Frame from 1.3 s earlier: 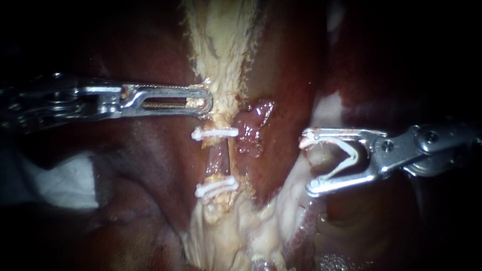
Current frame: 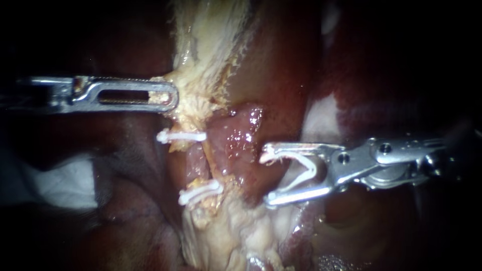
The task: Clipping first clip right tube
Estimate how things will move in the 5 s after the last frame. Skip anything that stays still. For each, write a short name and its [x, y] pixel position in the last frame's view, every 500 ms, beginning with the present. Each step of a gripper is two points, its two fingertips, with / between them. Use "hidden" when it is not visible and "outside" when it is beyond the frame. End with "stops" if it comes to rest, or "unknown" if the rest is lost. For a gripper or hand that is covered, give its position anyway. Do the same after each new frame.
white surgical clip: [294, 172] [268, 172] [251, 169] [237, 168] [230, 168] [227, 169] [224, 171] [218, 177] [212, 182] [207, 185] [205, 186]
white surgical clip: [182, 136] [182, 142] [182, 146] stops
white surgical clip: [200, 193] [200, 196] [200, 199] [199, 202] [198, 203] [199, 204] [199, 204] [197, 204] stops
left gripper: [178, 98]/[174, 92] [177, 104]/[173, 99] [178, 108]/[173, 103] [179, 111]/[174, 105] [179, 113]/[174, 107] [178, 114]/[174, 108] [178, 114]/[173, 108] [178, 112]/[173, 106] stops
right gripper: [263, 150]/[267, 201] [241, 152]/[243, 199] [226, 150]/[227, 195] [214, 149]/[214, 192] [208, 150]/[207, 193] [206, 150]/[203, 194] [204, 151]/[199, 195] [197, 159]/[193, 201] [190, 167]/[186, 206] [185, 174]/[182, 207] [182, 179]/[181, 201]

